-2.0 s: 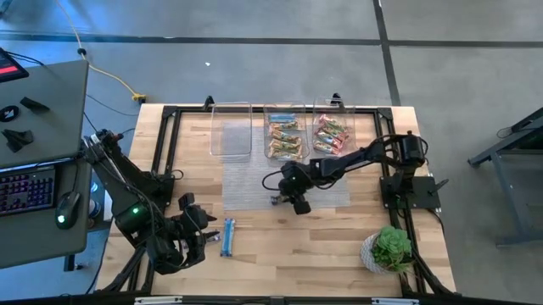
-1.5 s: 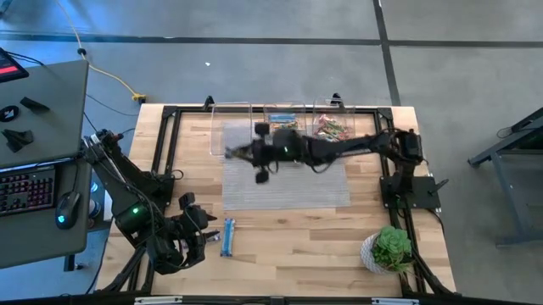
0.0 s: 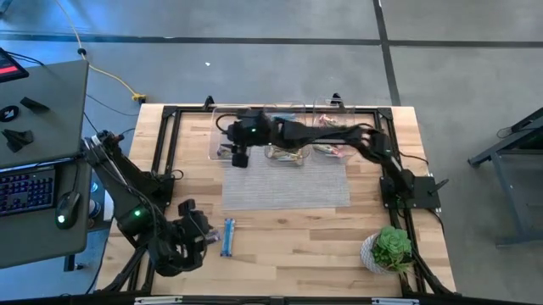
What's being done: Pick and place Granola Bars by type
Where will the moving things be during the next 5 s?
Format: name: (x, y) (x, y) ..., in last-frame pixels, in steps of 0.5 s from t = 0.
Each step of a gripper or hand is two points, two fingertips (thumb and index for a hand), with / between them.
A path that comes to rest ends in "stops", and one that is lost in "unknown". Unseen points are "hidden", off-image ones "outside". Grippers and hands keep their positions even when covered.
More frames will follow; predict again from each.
dark-wrapped granola bar: (201, 240) hidden hidden (201, 240) (201, 240) (200, 239) (199, 237) (208, 223) (215, 213) (228, 128) (231, 134)
robot's left gripper: (214, 228)/(216, 240) (219, 239)/(222, 251) (209, 229)/(212, 239) (196, 228)/(200, 238) (203, 230)/(205, 240) (205, 230)/(207, 244) (203, 230)/(205, 243) (211, 232)/(212, 238) (230, 179)/(232, 185) (238, 125)/(240, 130) (229, 124)/(233, 131)
robot's right gripper: (222, 144)/(223, 134) (253, 156)/(253, 146) (258, 176)/(257, 165) (262, 179)/(261, 168) (262, 179)/(261, 168) (262, 179)/(261, 168) (262, 179)/(261, 169) (262, 179)/(261, 169) (284, 191)/(283, 182) (272, 220)/(271, 212) (270, 221)/(268, 212)

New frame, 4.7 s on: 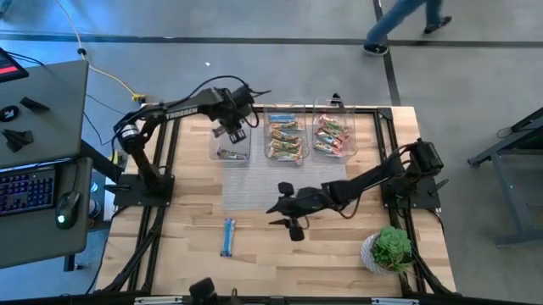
blue-wrapped granola bar: (227, 237) (227, 237) (227, 237) (228, 238) (226, 236) (224, 231) (226, 242) (230, 245) (229, 244) (228, 240) (228, 220)
robot's left gripper: (233, 121)/(235, 126) (227, 124)/(230, 132) (225, 109)/(231, 118) (208, 114)/(214, 124) (204, 119)/(210, 129) stops
robot's right gripper: (268, 223)/(266, 214) (267, 220)/(265, 211) (240, 243)/(236, 234) (231, 253)/(225, 246) (228, 238)/(223, 232) (232, 228)/(227, 222) (238, 240)/(234, 233) (237, 251)/(233, 244) (236, 244)/(230, 237) (236, 242)/(233, 237) (228, 215)/(226, 212)

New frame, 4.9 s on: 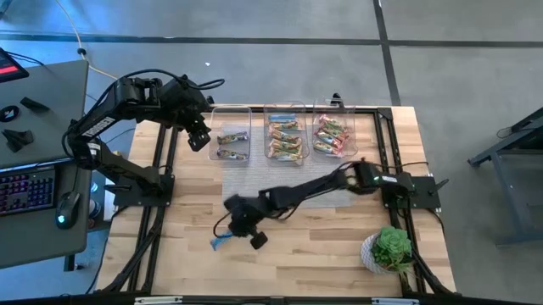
blue-wrapped granola bar: (227, 236) (230, 153) (232, 133) (232, 147) stops
robot's left gripper: (204, 120)/(210, 130) (204, 119)/(210, 129) (204, 119)/(210, 129) (200, 111)/(206, 121) (176, 138)/(181, 147) (204, 155)/(204, 166) (207, 161)/(206, 172) (211, 163)/(209, 174) (215, 168)/(213, 179) stops
robot's right gripper: (233, 234)/(231, 231) (233, 135)/(233, 131) (237, 130)/(237, 126) (236, 127)/(237, 118) (302, 143)/(305, 133) (326, 165)/(329, 156) (339, 166)/(342, 159) (341, 168)/(344, 161) (340, 173)/(342, 165) stops

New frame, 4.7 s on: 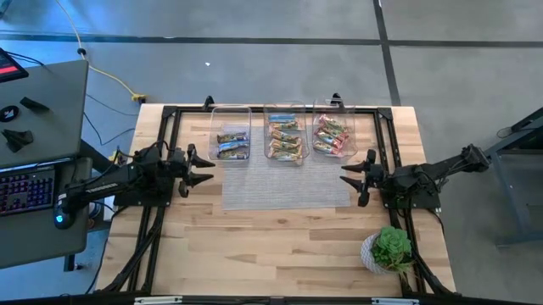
gloved hand: outside outside outside outside outside outside outside outside (16, 231)/(32, 219) (39, 218)/(54, 212) (48, 212)/(62, 202)

